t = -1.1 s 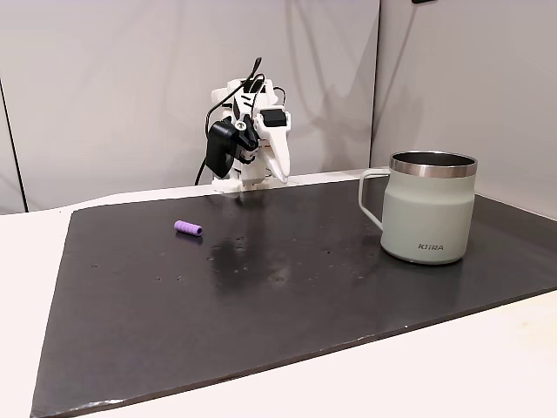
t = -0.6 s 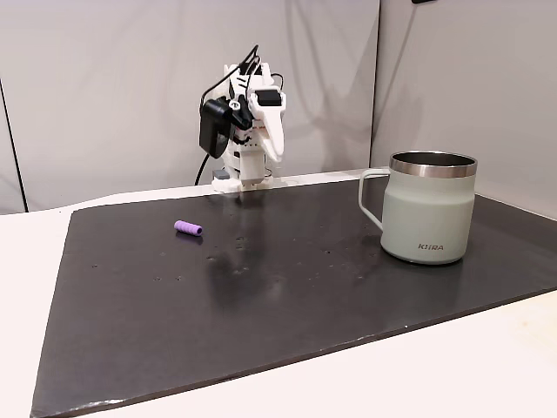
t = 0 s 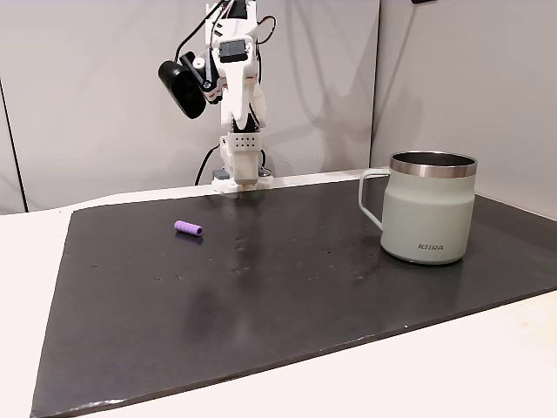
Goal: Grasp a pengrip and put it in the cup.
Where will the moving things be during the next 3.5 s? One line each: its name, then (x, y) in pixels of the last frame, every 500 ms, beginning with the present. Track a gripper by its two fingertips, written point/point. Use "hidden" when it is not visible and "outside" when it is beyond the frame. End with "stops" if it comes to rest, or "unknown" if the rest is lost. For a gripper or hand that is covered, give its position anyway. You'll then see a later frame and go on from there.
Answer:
purple pen grip: (188, 228) (188, 228) (188, 228) (192, 226) (204, 201) (233, 142) (317, 83) (390, 77)
white robot gripper: (239, 126)/(239, 128) (195, 161)/(220, 163) (178, 209)/(209, 198) (183, 232)/(204, 220) (199, 207)/(209, 202) (229, 145)/(236, 143) (318, 84)/(315, 84) (393, 77)/(386, 82)

